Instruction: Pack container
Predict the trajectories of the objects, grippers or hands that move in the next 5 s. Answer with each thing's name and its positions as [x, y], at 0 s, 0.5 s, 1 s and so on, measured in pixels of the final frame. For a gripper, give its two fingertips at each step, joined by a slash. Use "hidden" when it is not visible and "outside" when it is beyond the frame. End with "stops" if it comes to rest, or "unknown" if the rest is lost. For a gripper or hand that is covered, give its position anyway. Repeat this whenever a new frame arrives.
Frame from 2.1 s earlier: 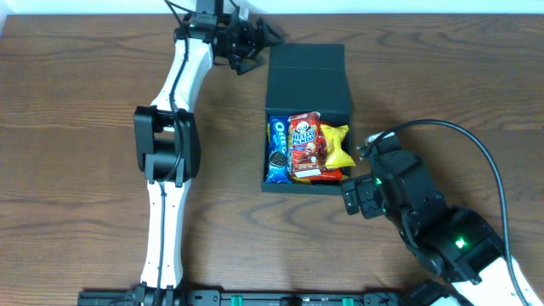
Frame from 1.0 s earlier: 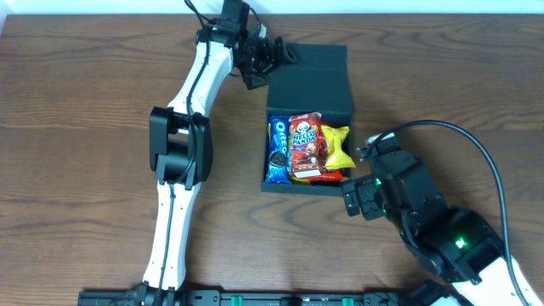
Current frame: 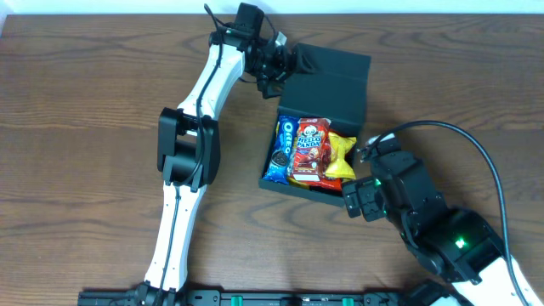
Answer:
dark green hinged box: [317, 125] [318, 125] [325, 126] [329, 124] [330, 120] [329, 114] [328, 118] [320, 141] [312, 161] stops
robot's left gripper: [290, 91]/[314, 73] [280, 99]/[305, 82] [309, 94]/[332, 82] [322, 86]/[339, 73] [303, 96]/[323, 84] [297, 83]/[321, 80] [291, 78]/[316, 80] [281, 95]/[308, 98] [252, 96]/[288, 106] [172, 103]/[224, 113] [135, 165]/[184, 159]
robot's right gripper: [347, 181]/[393, 166] [347, 181]/[393, 166] [347, 181]/[393, 166] [347, 181]/[393, 166] [347, 181]/[393, 166] [346, 180]/[393, 165] [344, 176]/[391, 162] [344, 175]/[391, 161] [334, 180]/[379, 163] [312, 186]/[353, 167] [307, 191]/[347, 172]

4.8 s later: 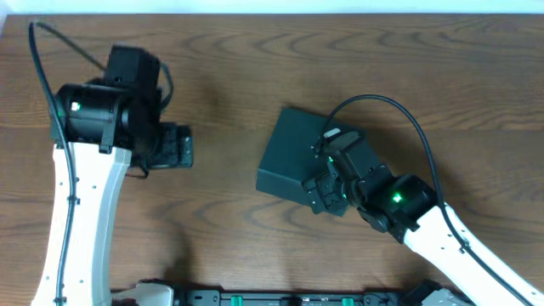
dark green hinged box: [311, 162] [311, 162] [311, 163] [311, 164] [311, 164] [311, 164] [315, 162] [320, 160] [322, 158] [322, 157] [325, 155]
robot's left gripper: [131, 157]/[183, 155] [149, 166]/[195, 159] [169, 169]/[214, 165] [191, 193]/[234, 194] [209, 199]/[250, 202] [214, 209]/[251, 216] [224, 203]/[261, 210] [233, 184]/[269, 193] [230, 179]/[266, 190] [221, 177]/[258, 181] [231, 169]/[267, 176]
robot's right gripper: [306, 187]/[346, 168] [304, 195]/[341, 176] [302, 197]/[339, 179] [301, 195]/[338, 178] [300, 195]/[337, 178] [299, 193]/[336, 177] [299, 191]/[337, 177] [299, 190]/[337, 176] stops

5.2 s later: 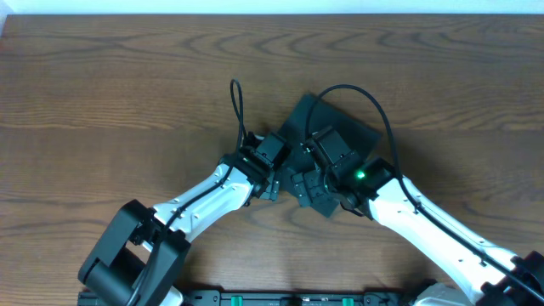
dark green hinged box: [326, 155] [326, 151] [325, 149] [324, 148] [323, 148] [322, 148] [322, 148] [323, 148] [324, 148] [325, 146] [332, 145]
robot's left gripper: [229, 176]/[265, 184] [239, 163]/[276, 172] [223, 164]/[260, 173] [223, 137]/[262, 146] [226, 104]/[265, 110] [221, 119]/[257, 125] [226, 120]/[261, 126] [226, 128]/[261, 134] [232, 135]/[268, 144] [240, 153]/[276, 160] [245, 160]/[282, 166]
robot's right gripper: [298, 187]/[336, 174] [296, 184]/[334, 170] [296, 184]/[334, 170] [316, 176]/[361, 167] [362, 190]/[405, 206] [380, 173]/[418, 198] [382, 165]/[418, 188] [389, 156]/[424, 178] [388, 142]/[422, 165] [379, 122]/[413, 141] [377, 116]/[412, 134]

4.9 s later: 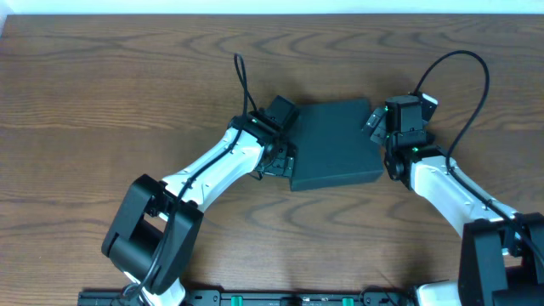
robot's left gripper: [247, 161]/[283, 167] [226, 137]/[266, 141] [192, 146]/[240, 153] [157, 188]/[208, 201] [156, 193]/[206, 206] [157, 193]/[207, 206] [157, 193]/[207, 206] [157, 193]/[207, 206] [157, 193]/[207, 206] [147, 202]/[197, 211] [143, 224]/[188, 220]
robot's right gripper: [377, 116]/[412, 135] [378, 114]/[418, 128] [398, 163]/[447, 172] [384, 206]/[433, 198] [381, 215]/[428, 206] [403, 211]/[452, 213] [400, 220]/[446, 224] [395, 228]/[440, 231] stops

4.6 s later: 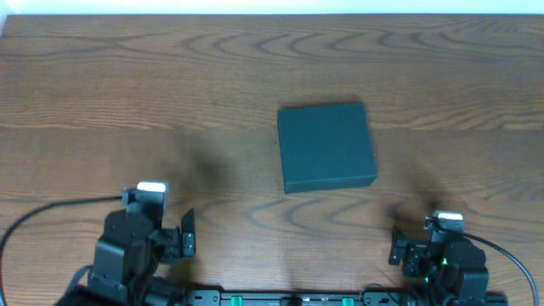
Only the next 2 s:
robot's left gripper: [142, 206]/[192, 211] [146, 226]/[189, 223] stops

